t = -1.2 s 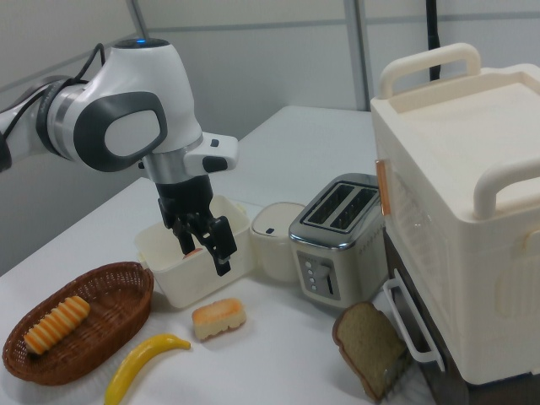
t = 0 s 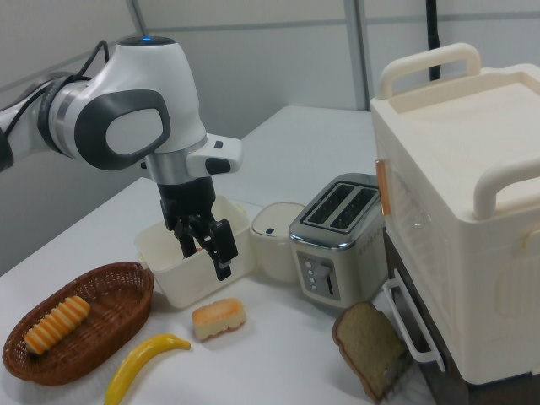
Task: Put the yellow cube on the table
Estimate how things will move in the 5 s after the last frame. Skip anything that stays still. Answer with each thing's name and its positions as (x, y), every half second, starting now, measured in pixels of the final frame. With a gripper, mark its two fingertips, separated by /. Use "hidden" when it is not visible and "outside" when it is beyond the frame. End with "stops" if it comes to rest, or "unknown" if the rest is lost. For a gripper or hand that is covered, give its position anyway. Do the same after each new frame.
gripper: (225, 277)/(193, 256) (222, 277)/(190, 257) (203, 276)/(172, 257) (190, 281)/(162, 264) (203, 291)/(181, 270) (209, 303)/(194, 280) (233, 315)/(205, 295) (296, 355)/(255, 330) outside/(289, 388) outside outside

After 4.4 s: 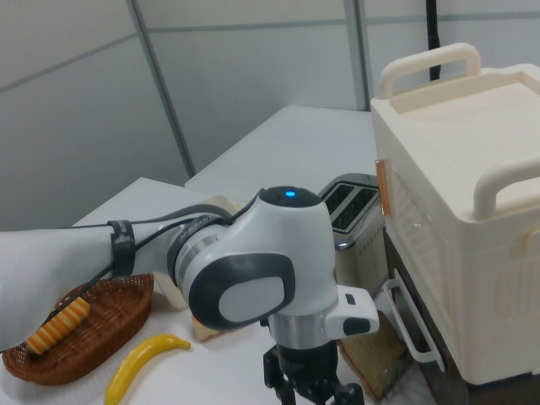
gripper: outside outside outside outside outside outside outside outside (233, 360)/(213, 350) (249, 344)/(220, 329) (239, 289)/(209, 268)

